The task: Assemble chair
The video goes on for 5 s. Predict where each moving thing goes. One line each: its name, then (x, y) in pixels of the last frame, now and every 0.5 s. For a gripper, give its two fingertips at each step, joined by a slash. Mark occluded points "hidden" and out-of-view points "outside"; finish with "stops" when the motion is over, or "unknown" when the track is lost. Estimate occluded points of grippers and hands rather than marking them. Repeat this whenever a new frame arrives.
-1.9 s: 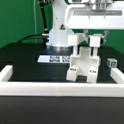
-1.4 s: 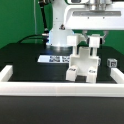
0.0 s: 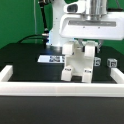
white chair back: (80, 47) (77, 51) (76, 52) stops
white chair seat with legs: (78, 64) (76, 64) (75, 64) stops
gripper: (85, 52)/(94, 52) (83, 56)/(92, 57) (81, 57)/(90, 58) (78, 57)/(94, 58) (76, 54)/(97, 55) (87, 35)/(107, 35) (104, 37)/(122, 38) (103, 37)/(122, 38) (108, 45)/outside (108, 47)/outside (108, 54)/outside

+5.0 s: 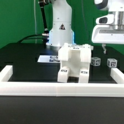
white cube nut with markers: (112, 63) (112, 63) (112, 63) (112, 63) (112, 62) (111, 48) (106, 38) (104, 38) (100, 37) (92, 36) (87, 36)
gripper: (108, 54)/outside (107, 59)/(123, 60) (106, 61)/(122, 63) (108, 62)/(118, 63) (109, 62)/(116, 62) (108, 47)/(116, 47) (103, 38)/(111, 39) (99, 38)/(107, 38) (94, 36)/(102, 36) (86, 36)/(94, 36) (83, 36)/(91, 36)

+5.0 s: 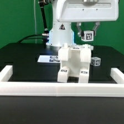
white cube nut with markers: (87, 36) (87, 38) (86, 40) (86, 40) (86, 41) (87, 41) (87, 42) stops
gripper: (83, 36)/(91, 36) (82, 38)/(90, 38) (81, 40)/(89, 40) (81, 40)/(89, 40) (82, 40)/(90, 40) (82, 41)/(90, 41) (81, 42)/(89, 42) (81, 42)/(89, 42) (81, 42)/(90, 42) (82, 42)/(90, 42) (82, 41)/(91, 42)

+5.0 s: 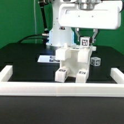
gripper: (82, 41)/(91, 42) (84, 41)/(91, 42) (86, 42)/(91, 43) (82, 41)/(96, 43) (80, 41)/(98, 42) (78, 42)/(98, 42) (78, 42)/(97, 41) (81, 42)/(93, 41) (83, 42)/(91, 42) stops

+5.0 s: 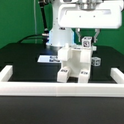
gripper: (83, 42)/(92, 42) (85, 42)/(92, 42) (86, 42)/(92, 43) (84, 42)/(94, 43) (80, 42)/(98, 43) (79, 43)/(99, 43) (79, 43)/(98, 42) (80, 43)/(94, 42) (83, 43)/(91, 42) (83, 43)/(91, 43) (83, 43)/(92, 43)

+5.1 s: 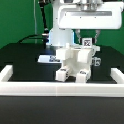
white chair back: (77, 52) (77, 52) (77, 52) (78, 52) (80, 52) stops
white chair seat with legs: (75, 64) (75, 64) (76, 64) (77, 64) (78, 64) stops
white cube nut with markers: (87, 43) (88, 43) (88, 43) (89, 43) (91, 43) stops
gripper: (83, 43)/(92, 43) (84, 42)/(92, 43) (86, 42)/(92, 43) (88, 42)/(92, 44) (90, 42)/(93, 44) (88, 42)/(96, 44) (86, 42)/(103, 44) (84, 43)/(103, 43) (81, 43)/(101, 43) (87, 43)/(95, 43) (87, 43)/(95, 43)

